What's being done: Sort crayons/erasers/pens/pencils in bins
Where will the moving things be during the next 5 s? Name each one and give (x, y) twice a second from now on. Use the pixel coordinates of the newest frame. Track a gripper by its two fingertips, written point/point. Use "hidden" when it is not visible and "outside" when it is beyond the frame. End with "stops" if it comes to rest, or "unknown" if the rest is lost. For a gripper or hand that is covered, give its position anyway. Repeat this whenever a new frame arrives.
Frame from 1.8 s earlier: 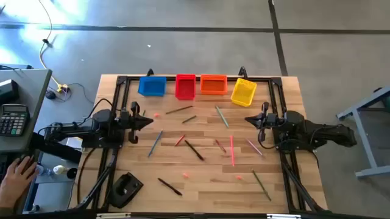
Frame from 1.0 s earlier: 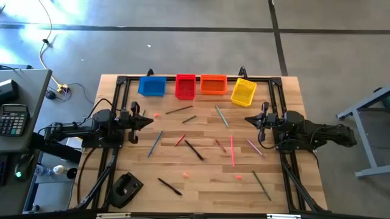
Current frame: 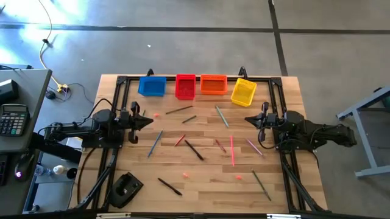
pink pencil: (232, 151) (232, 151) (232, 151) (232, 151) (232, 151) (232, 151) (232, 151) (232, 151) (234, 151) (237, 137) (240, 113)
robot's right gripper: (245, 119)/(245, 119) (245, 117)/(245, 117) (252, 109)/(252, 109) (238, 111)/(238, 111) (232, 120)/(232, 120) (233, 133)/(233, 133) (233, 142)/(234, 142) (231, 142)/(234, 142) (232, 142)/(233, 142) (230, 140)/(231, 140) (227, 114)/(228, 113)

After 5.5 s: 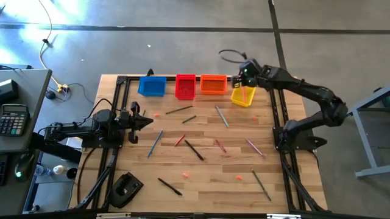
robot's right gripper: (243, 79)/(244, 79) (249, 75)/(250, 75) (243, 82)/(243, 82) (242, 79)/(246, 78) (238, 105)/(238, 105) (247, 108)/(247, 108) (250, 103)/(250, 103) (251, 103)/(251, 103) (250, 104)/(250, 104) (230, 99)/(230, 99) (215, 95)/(215, 95)

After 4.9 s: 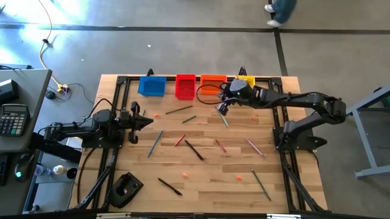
robot's left gripper: (153, 121)/(153, 121) (153, 121)/(153, 121) (155, 120)/(155, 120) (159, 119)/(159, 119) (153, 119)/(153, 119) (144, 116)/(145, 117) (140, 114)/(144, 117) (141, 115)/(144, 117) (145, 116)/(145, 117) (148, 117)/(148, 117) (164, 100)/(164, 100)
robot's right gripper: (217, 95)/(217, 95) (198, 98)/(198, 98) (194, 95)/(194, 95) (200, 95)/(200, 95) (212, 92)/(212, 92) stops

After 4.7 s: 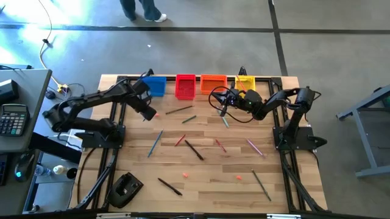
dark green crayon: (147, 115) hidden hidden hidden hidden hidden hidden (185, 86) stops
robot's left gripper: (150, 113)/(150, 113) (173, 92)/(173, 92) (187, 83)/(187, 83) (191, 84)/(191, 84) (187, 85)/(188, 85) (186, 81)/(188, 83) (186, 80)/(186, 81) (183, 98)/(183, 98) (176, 100)/(176, 100) stops
robot's right gripper: (211, 94)/(211, 94) (211, 94)/(211, 94) (211, 94)/(211, 94) (211, 94)/(211, 94) (211, 94)/(211, 94) (211, 95)/(211, 95) (211, 96)/(211, 96) (217, 98)/(217, 98) (222, 110)/(222, 110) (222, 119)/(225, 117) (223, 118)/(225, 117)

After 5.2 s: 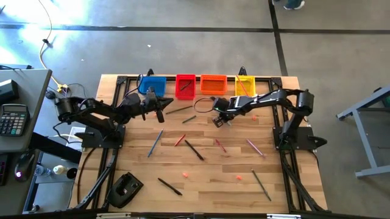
teal pen: (222, 117) (216, 105) (215, 95) (213, 86) stops
robot's left gripper: (174, 99)/(174, 99) (174, 100)/(174, 100) (174, 100)/(174, 100) (174, 100)/(174, 100) (174, 100)/(174, 100) (174, 100)/(174, 100) (174, 100)/(174, 100) (179, 102)/(179, 102) (174, 107)/(174, 107) (159, 111)/(159, 112) (156, 113)/(158, 117)
robot's right gripper: (224, 118)/(224, 118) (213, 103)/(213, 103) (212, 81)/(212, 80) (213, 83)/(213, 83) (213, 84)/(214, 84) (214, 85)/(216, 82) (213, 84)/(213, 83) (216, 93)/(216, 93) (216, 97)/(216, 97) stops

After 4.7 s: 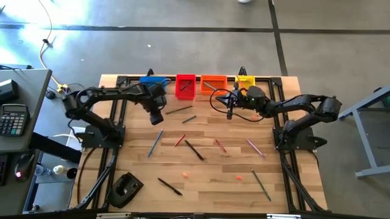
robot's left gripper: (158, 113)/(159, 115) (155, 114)/(156, 117) (152, 115)/(153, 118) (155, 114)/(156, 117) (154, 115)/(155, 116) (150, 100)/(150, 101) (150, 86)/(150, 86) (152, 86)/(152, 86) (153, 87)/(154, 87) (153, 87)/(154, 88) (159, 82)/(160, 83)

